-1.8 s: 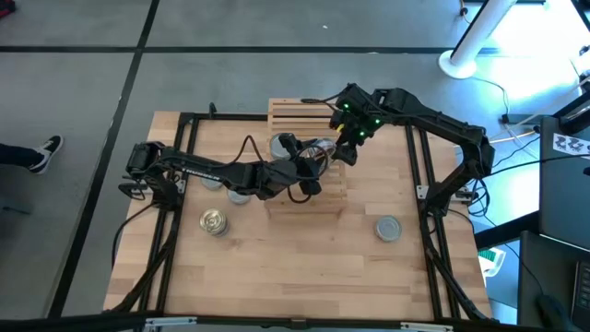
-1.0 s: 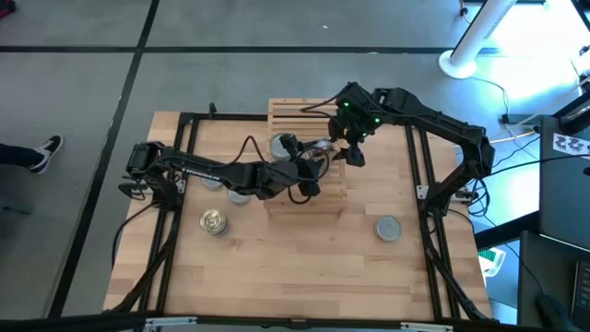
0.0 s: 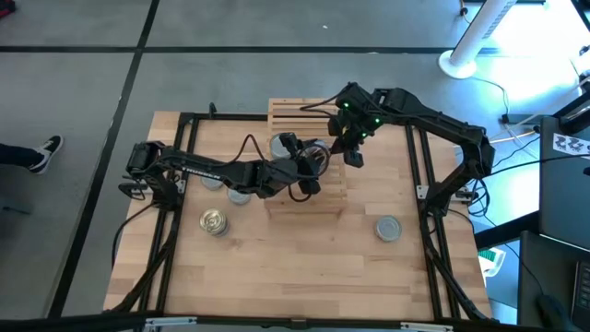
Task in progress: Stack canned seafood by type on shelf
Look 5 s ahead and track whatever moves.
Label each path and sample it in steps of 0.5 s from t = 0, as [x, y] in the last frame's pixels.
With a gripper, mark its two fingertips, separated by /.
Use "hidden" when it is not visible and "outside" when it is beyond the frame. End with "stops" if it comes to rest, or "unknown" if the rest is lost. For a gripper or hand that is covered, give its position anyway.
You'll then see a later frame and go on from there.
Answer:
robot's left gripper: [317, 140]/[324, 156] [317, 139]/[325, 156] [316, 131]/[326, 148] [315, 131]/[325, 147] [310, 136]/[320, 150] [311, 139]/[320, 154] [312, 143]/[320, 157] [311, 143]/[318, 153] [316, 146]/[322, 154] [312, 138]/[317, 143] [312, 141]/[316, 146]
robot's right gripper: [332, 153]/[332, 151] [334, 155]/[334, 147] [345, 154]/[345, 143] [346, 149]/[347, 138] [347, 151]/[348, 141] [347, 151]/[348, 141] [347, 151]/[348, 141] [347, 151]/[348, 141] [348, 151]/[348, 140] [346, 151]/[346, 140] [340, 147]/[341, 136]

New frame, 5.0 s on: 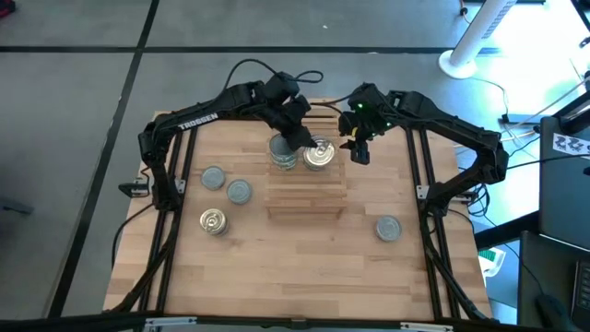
robot's right gripper: [340, 147]/[341, 136] [333, 139]/[334, 128] [332, 142]/[332, 130] [332, 142]/[332, 129] [321, 149]/[321, 137] stops

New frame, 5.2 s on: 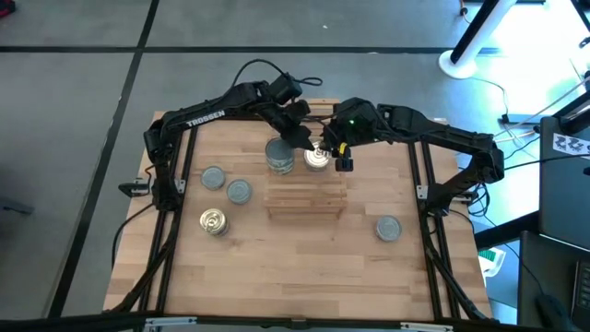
robot's left gripper: [308, 147]/[313, 151] [309, 147]/[314, 152] [307, 145]/[313, 148] [307, 146]/[313, 148] [307, 146]/[313, 149] [309, 145]/[313, 149] [309, 146]/[313, 150] [309, 147]/[314, 152] [307, 141]/[312, 146] [303, 128]/[308, 131] [288, 126]/[291, 132]
robot's right gripper: [321, 148]/[321, 136] [322, 150]/[321, 138] [324, 144]/[323, 132] [316, 136]/[317, 123] [312, 136]/[312, 124] [316, 143]/[316, 131] [316, 143]/[316, 131] [316, 143]/[316, 131] [318, 140]/[318, 127] [346, 139]/[347, 126] [365, 147]/[366, 135]

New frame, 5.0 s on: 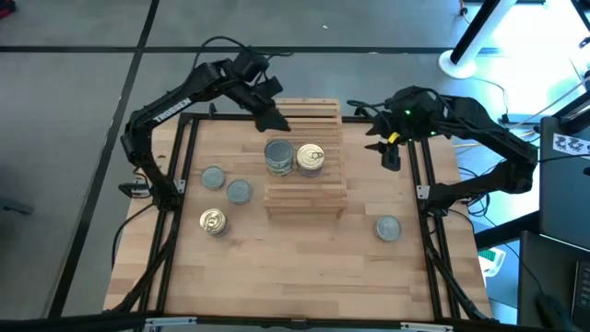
robot's left gripper: [288, 126]/[291, 132] [270, 164]/[271, 174] [264, 179]/[265, 191] [263, 193]/[265, 207] [281, 218]/[281, 234] [283, 233]/[282, 248] [288, 239]/[286, 255] stops
robot's right gripper: [365, 147]/[366, 135] [373, 160]/[374, 148] [382, 185]/[383, 173] [376, 214]/[376, 202] [376, 235]/[378, 223] [384, 235]/[386, 224] [384, 238]/[387, 227] [382, 242]/[385, 231] stops

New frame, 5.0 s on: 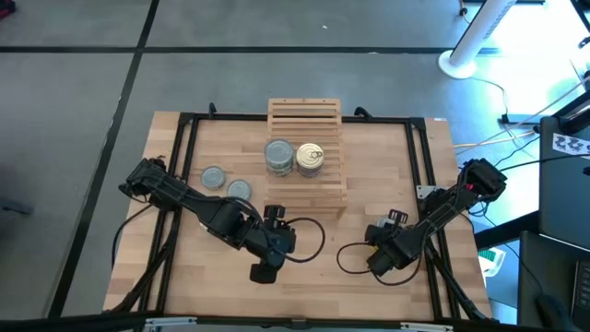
grey-lidded can: [388, 229] [381, 234] [374, 239] [367, 244] [367, 240] [368, 239] [368, 239] [351, 248] [336, 255] [326, 255] [319, 255]
robot's left gripper: [288, 240]/[286, 256] [289, 240]/[286, 256] [278, 235]/[275, 251] [274, 240]/[271, 257] [281, 244]/[279, 261] [300, 250]/[297, 265] [332, 253]/[328, 267] [325, 250]/[320, 264] [322, 252]/[319, 266] [305, 259]/[302, 272] [305, 255]/[301, 268]
robot's right gripper: [384, 240]/[386, 234] [385, 239]/[386, 237] [378, 246]/[378, 246] [363, 262]/[363, 262] [369, 269]/[369, 268] [378, 239]/[378, 238] [386, 226]/[386, 226] [369, 241]/[369, 241] [344, 256]/[344, 255] [324, 265]/[325, 265] [322, 271]/[322, 270]

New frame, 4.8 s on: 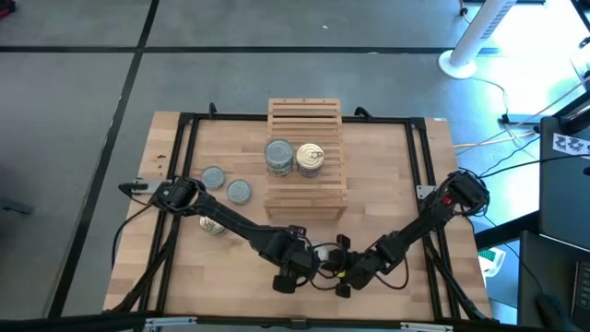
robot's left gripper: [299, 255]/[296, 268] [305, 253]/[301, 267] [305, 254]/[301, 266] [307, 255]/[301, 267] [305, 256]/[298, 268] [304, 258]/[300, 264] [303, 260]/[302, 262] [302, 260]/[302, 261] [304, 261]/[303, 262] stops
robot's right gripper: [321, 269]/[321, 269] [323, 273]/[323, 272] [331, 291]/[328, 280] [344, 268]/[342, 256] [340, 257]/[339, 245] [339, 259]/[338, 247] [338, 259]/[337, 247] [336, 261]/[335, 249] [337, 267]/[335, 255] [334, 267]/[331, 255] [330, 266]/[328, 255]

